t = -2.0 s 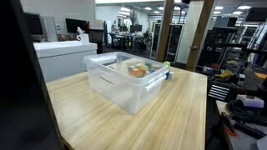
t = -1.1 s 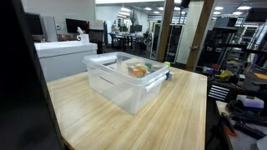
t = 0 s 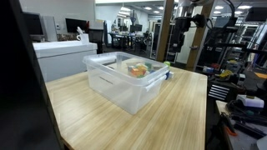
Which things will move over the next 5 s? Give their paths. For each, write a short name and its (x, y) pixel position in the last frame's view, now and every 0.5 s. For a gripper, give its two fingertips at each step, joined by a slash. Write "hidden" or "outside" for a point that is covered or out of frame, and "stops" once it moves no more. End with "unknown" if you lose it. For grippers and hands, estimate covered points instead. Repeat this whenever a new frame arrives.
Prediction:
large blue cube: (165, 75) (165, 75) (165, 75) (162, 74) (160, 74) (151, 59) (142, 43) (126, 72) (118, 89) stops
gripper: (179, 53)/(175, 52) (171, 64)/(168, 67) (170, 67)/(167, 71) (164, 76)/(162, 80) (162, 71)/(159, 74) (156, 44)/(151, 46) (140, 32)/(133, 34) (151, 44)/(140, 48) (163, 53)/(154, 54) (164, 65)/(157, 67) (157, 71)/(152, 74)

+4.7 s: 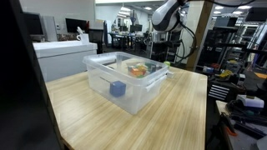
blue and green toy brick: (151, 73) (151, 73) (150, 65) (148, 58) (139, 57) (132, 73) (125, 88) stops
gripper: (160, 69)/(154, 71) (155, 74)/(150, 76) (154, 73)/(152, 74) (147, 57)/(144, 58) (139, 48)/(135, 49) (150, 47)/(141, 49) (159, 55)/(150, 56) (155, 68)/(147, 71) (149, 68)/(145, 71) (149, 71)/(147, 74) (150, 73)/(148, 75)

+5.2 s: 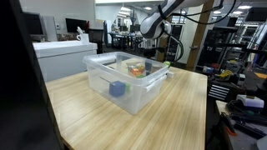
red, white and green brick stack: (145, 73) (143, 69) (137, 53) (127, 37) (132, 59) (136, 80) (138, 90) stops
gripper: (150, 73)/(148, 76) (148, 71)/(146, 73) (142, 56)/(140, 58) (132, 38)/(130, 40) (135, 51)/(134, 53) (136, 45)/(133, 46) (148, 39)/(143, 38) (151, 49)/(142, 48) (159, 54)/(149, 55) (169, 60)/(159, 61) (167, 64)/(156, 65)

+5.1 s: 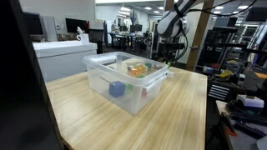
gripper: (166, 65)/(156, 66) (162, 62)/(152, 63) (162, 66)/(152, 66) (162, 66)/(152, 67) (158, 64)/(148, 65) (158, 64)/(148, 65) (156, 66)/(149, 66) (153, 67)/(151, 67) (151, 64)/(147, 64) (155, 62)/(146, 62) (159, 62)/(148, 63)

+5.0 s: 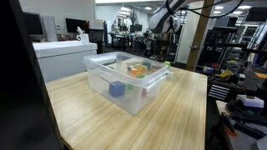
red, white and green brick stack: (138, 90) (138, 90) (138, 90) (138, 90) (138, 90) (138, 90) (137, 90) (131, 87) stops
plain wooden block: (156, 68) (156, 68) (156, 68) (156, 68) (150, 57) (142, 43) (139, 56) (127, 96) stops
gripper: (159, 62)/(148, 63) (162, 65)/(151, 66) (161, 68)/(151, 69) (158, 69)/(152, 69) (153, 59)/(146, 59) (141, 38)/(134, 37) (152, 57)/(145, 59) (157, 57)/(146, 60) (168, 39)/(156, 36) (179, 53)/(167, 53) (176, 63)/(164, 64)

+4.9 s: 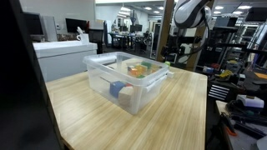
dark blue oblong block: hidden hidden hidden hidden hidden hidden hidden hidden hidden (154, 67) (147, 61)
gripper: (177, 62)/(165, 62) (171, 66)/(159, 66) (165, 66)/(155, 67) (163, 69)/(153, 71) (165, 68)/(156, 71) (167, 70)/(158, 73) (168, 71)/(159, 74) (165, 74)/(160, 75) (164, 74)/(160, 75) (156, 63)/(152, 64) (142, 48)/(138, 48)

